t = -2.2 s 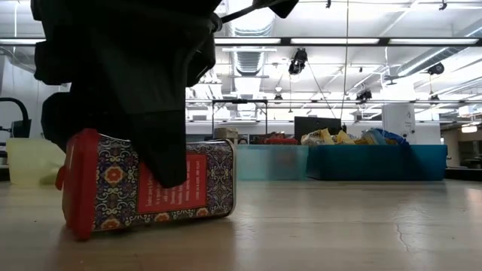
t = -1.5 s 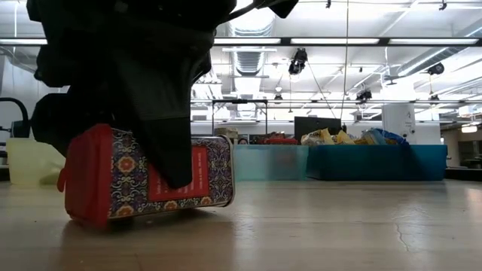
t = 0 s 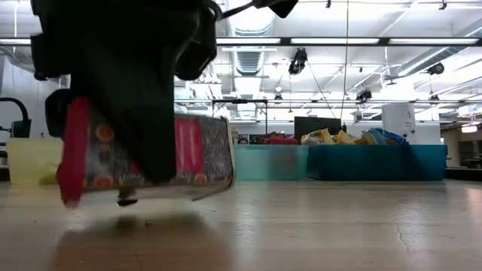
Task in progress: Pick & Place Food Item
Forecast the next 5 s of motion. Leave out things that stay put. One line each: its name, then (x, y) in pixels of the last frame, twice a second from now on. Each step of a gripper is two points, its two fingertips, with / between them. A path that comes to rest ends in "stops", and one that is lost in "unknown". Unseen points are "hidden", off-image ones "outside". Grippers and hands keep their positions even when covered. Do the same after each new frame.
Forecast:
patterned smoked paprika tin with red lid: (145, 153) (127, 90) (109, 27) (88, 18) (93, 23) (105, 21) (109, 21) (111, 21) (117, 14) (124, 1) (120, 0)
robot's left gripper: (132, 198)/(161, 174) (127, 123)/(164, 64) (100, 28)/outside (72, 47)/outside (76, 52)/(118, 5) (98, 50)/(135, 3) (106, 52)/(139, 5) (116, 50)/outside (105, 53)/outside (126, 22)/outside (123, 18)/outside
robot's right gripper: (256, 3)/(256, 4) (256, 3)/(255, 3) outside outside outside outside outside outside outside outside outside

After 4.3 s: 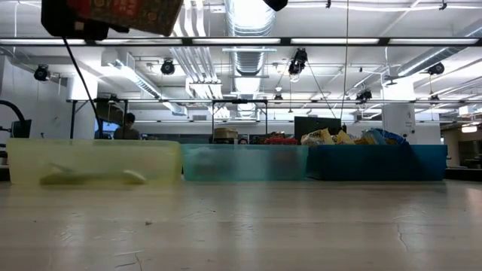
patterned smoked paprika tin with red lid: (125, 2) (123, 0) (119, 0) (118, 0) (115, 0) (109, 0) (100, 2) (96, 3) stops
robot's left gripper: (124, 28)/outside (127, 20)/outside (122, 19)/outside (120, 22)/outside (117, 20)/outside (108, 24)/outside (98, 28)/outside (95, 28)/outside stops
robot's right gripper: outside outside outside outside outside (188, 20)/(188, 21) outside outside outside outside/(190, 24) outside

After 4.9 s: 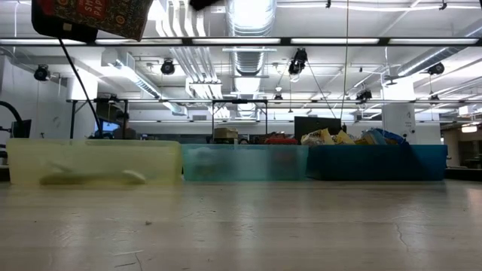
patterned smoked paprika tin with red lid: (93, 3) (97, 3) (98, 3) (96, 2) (92, 1) (89, 0) (88, 0) (86, 0) (97, 0) (103, 0) (104, 0)
robot's left gripper: (93, 29)/outside (95, 28)/outside (97, 29)/outside (97, 29)/outside (90, 27)/outside (86, 13)/outside (84, 10)/outside (82, 12)/outside (86, 11)/outside outside outside
robot's right gripper: outside/(196, 23) outside outside outside (141, 2)/outside outside outside outside outside outside outside

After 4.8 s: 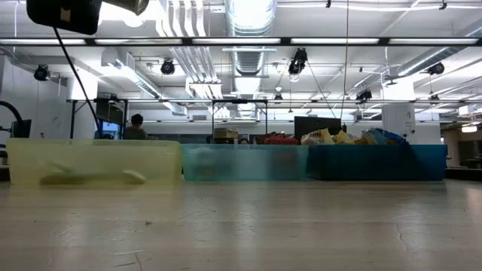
patterned smoked paprika tin with red lid: (104, 0) (104, 0) (104, 0) (105, 0) (113, 0) (122, 0) (130, 0) hidden hidden hidden hidden
robot's left gripper: outside outside outside outside (93, 1)/outside outside outside outside outside outside outside

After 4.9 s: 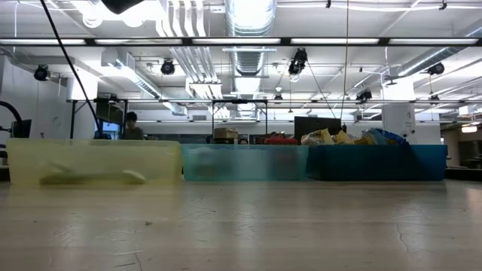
patterned smoked paprika tin with red lid: hidden hidden hidden hidden hidden hidden hidden hidden hidden (230, 93) (234, 107)
robot's left gripper: outside outside outside outside outside outside outside outside (217, 68)/(221, 51) (230, 103)/(234, 98) (226, 125)/(225, 127)
robot's right gripper: outside outside outside outside outside outside outside outside/(245, 4) outside/(280, 29) outside/(282, 20) outside/(281, 20)

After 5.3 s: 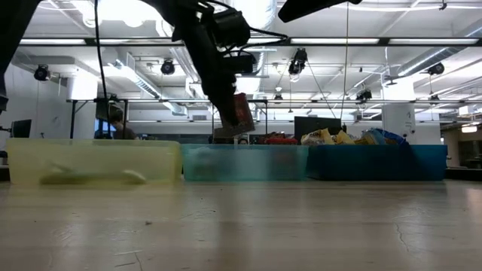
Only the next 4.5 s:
patterned smoked paprika tin with red lid: (236, 115) (232, 142) (229, 155) stops
robot's left gripper: (235, 123)/(235, 124) (234, 152)/(233, 155) (227, 161)/(224, 164) (229, 160)/(224, 165) (230, 156)/(224, 162) (234, 122)/(228, 124) (221, 101)/(215, 95) (202, 61)/(190, 34) (175, 38)/outside (135, 8)/outside
robot's right gripper: outside/(281, 21) outside/(281, 21) outside/(281, 21) outside/(281, 21) outside/(281, 21) outside/(281, 21) outside/(280, 20) outside/(276, 17) outside outside

